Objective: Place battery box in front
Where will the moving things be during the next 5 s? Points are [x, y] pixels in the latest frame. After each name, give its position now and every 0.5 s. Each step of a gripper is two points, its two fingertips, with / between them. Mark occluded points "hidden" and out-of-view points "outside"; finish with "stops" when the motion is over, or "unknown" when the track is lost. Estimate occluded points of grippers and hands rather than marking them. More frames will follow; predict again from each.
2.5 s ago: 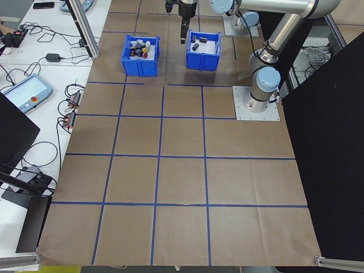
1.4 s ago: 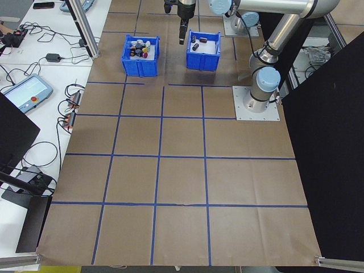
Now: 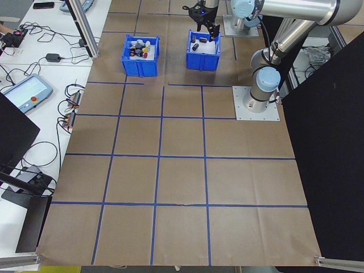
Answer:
blue bin with colored buttons: [140, 55] [140, 55] [140, 55] [140, 55] [140, 55] [140, 54] [137, 52] [133, 44] [131, 26] [142, 11] [153, 1]
blue bin with black batteries: [204, 50] [204, 50] [204, 50] [204, 50] [204, 50] [203, 50] [201, 50] [198, 50] [192, 53] [179, 61] [166, 65]
left gripper: outside outside [146, 25]/[162, 27] [145, 34]/[161, 36] [144, 43]/[160, 45] [143, 49]/[158, 50] [142, 45]/[156, 46] [141, 36]/[153, 37] [139, 20]/[150, 22] outside outside
right gripper: [211, 41]/[198, 32] [225, 40]/[209, 35] [232, 40]/[216, 38] [228, 43]/[212, 41] [224, 46]/[209, 44] [221, 48]/[207, 46] [218, 48]/[207, 46] [216, 47]/[207, 46] [211, 49]/[202, 47] [199, 57]/[190, 55] [187, 61]/[178, 59]

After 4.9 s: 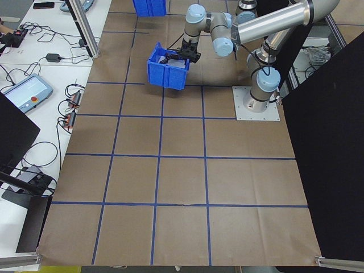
blue bin with colored buttons: [150, 1] [162, 1] [175, 1] [181, 1] [184, 1] [186, 4] [187, 12] [189, 21] [191, 30] [192, 40] [192, 42]
blue bin with black batteries: [169, 67] [156, 60] [143, 53] [139, 50] [139, 49] [142, 50] stops
left gripper: outside outside outside outside outside outside outside outside [197, 21]/[208, 22] [199, 31]/[210, 31] [199, 30]/[211, 31]
right gripper: [191, 63]/[181, 61] [176, 56]/[167, 54] [162, 49]/[153, 48] [158, 47]/[148, 46] [156, 46]/[146, 45] [159, 47]/[149, 46] [163, 45]/[152, 43] [168, 42]/[155, 39] [174, 40]/[161, 36] [184, 44]/[177, 36] [183, 45]/[179, 37]

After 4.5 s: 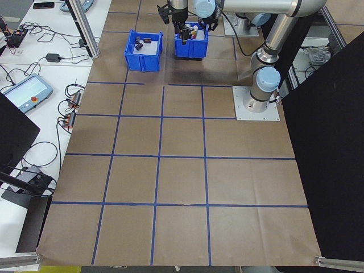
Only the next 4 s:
right gripper: [184, 44]/[177, 36] [183, 45]/[179, 37] [182, 46]/[181, 38] [181, 47]/[182, 40] stops

